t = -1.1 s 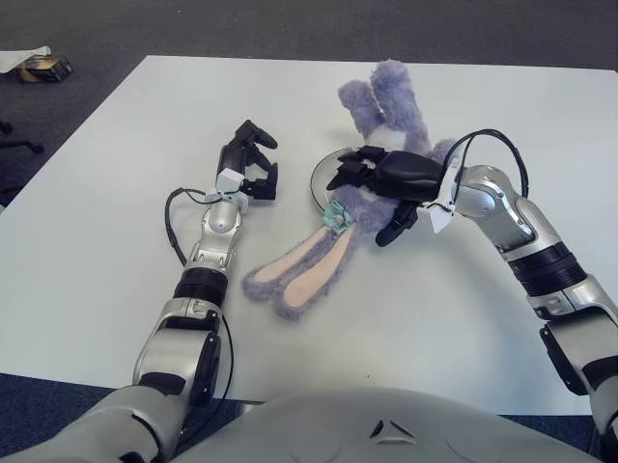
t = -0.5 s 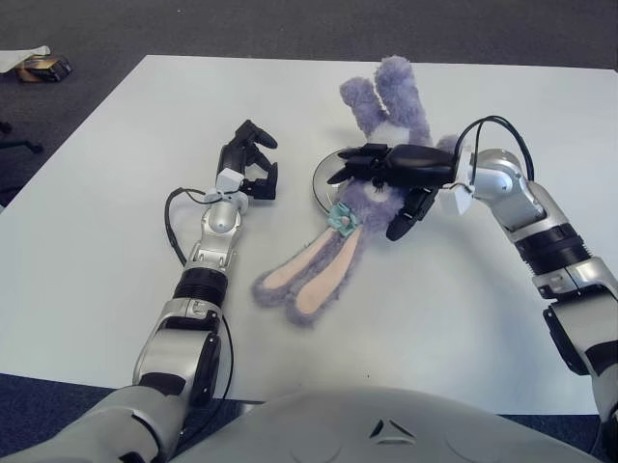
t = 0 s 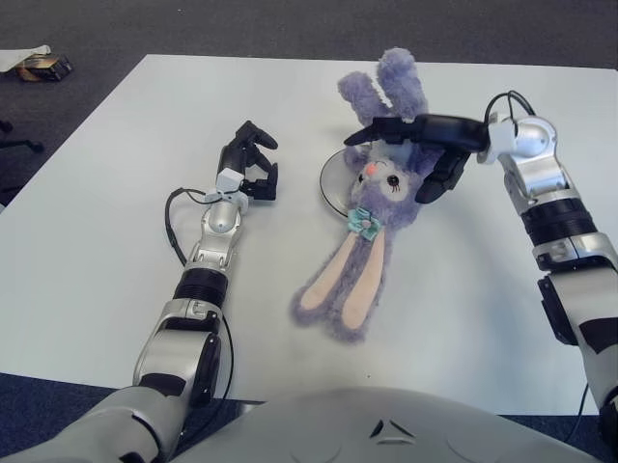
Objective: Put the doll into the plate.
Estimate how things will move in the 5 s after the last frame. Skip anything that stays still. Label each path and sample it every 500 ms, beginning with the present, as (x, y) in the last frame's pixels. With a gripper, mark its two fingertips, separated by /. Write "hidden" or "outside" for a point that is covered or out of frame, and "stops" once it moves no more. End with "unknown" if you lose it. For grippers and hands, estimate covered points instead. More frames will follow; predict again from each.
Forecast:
right gripper: (418, 201)/(345, 143) (447, 158)/(363, 115) (424, 122)/(380, 80) (400, 87)/(398, 45) (400, 69)/(414, 27) (416, 62)/(432, 20) (429, 73)/(444, 33) (449, 107)/(459, 77) (459, 126)/(472, 101) (463, 142)/(479, 119) (458, 151)/(473, 130)

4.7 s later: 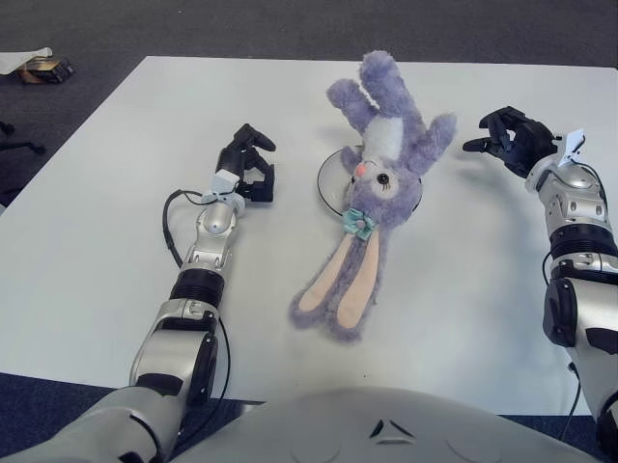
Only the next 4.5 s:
left gripper: (271, 166)/(274, 150) (269, 164)/(271, 148) (266, 163)/(268, 146) (264, 161)/(265, 144) (260, 166)/(261, 149) (261, 170)/(263, 151) (263, 174)/(265, 156) (264, 176)/(266, 158) (264, 178)/(267, 160) (265, 179)/(268, 162)
right gripper: (463, 147)/(480, 124) (455, 155)/(468, 134) (446, 163)/(457, 144) (437, 171)/(445, 154) (438, 176)/(444, 160) (437, 178)/(441, 162) (439, 182)/(442, 165) stops

